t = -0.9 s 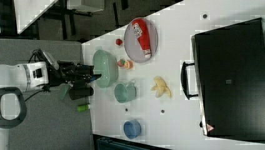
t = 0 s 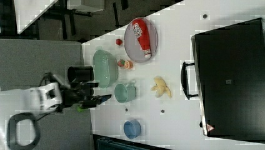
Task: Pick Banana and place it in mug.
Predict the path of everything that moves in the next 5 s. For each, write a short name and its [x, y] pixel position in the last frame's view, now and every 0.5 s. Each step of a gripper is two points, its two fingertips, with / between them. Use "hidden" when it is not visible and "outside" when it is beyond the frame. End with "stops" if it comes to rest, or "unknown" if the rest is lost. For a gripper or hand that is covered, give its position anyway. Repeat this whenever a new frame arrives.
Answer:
yellow peeled toy banana: [161, 87] [161, 87] [161, 87] [158, 87] [156, 88] [153, 88] [130, 92] [107, 95] [100, 97] [110, 96] [119, 96]
black robot gripper: [111, 96]/[99, 85] [136, 87]/[123, 85] [158, 80]/[145, 85] [157, 82]/[147, 86] [156, 84]/[148, 87] [155, 86]/[149, 88] [132, 90]/[127, 91] [110, 94]/[105, 95] [104, 97]/[99, 98] [114, 99]/[109, 99] [125, 101]/[120, 100]

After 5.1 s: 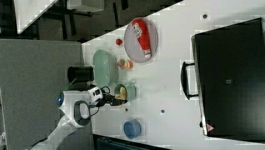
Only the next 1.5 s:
black robot gripper: [127, 101]/[122, 100] [118, 100]/[104, 91] [108, 100]/[90, 86] [98, 101]/[76, 81]

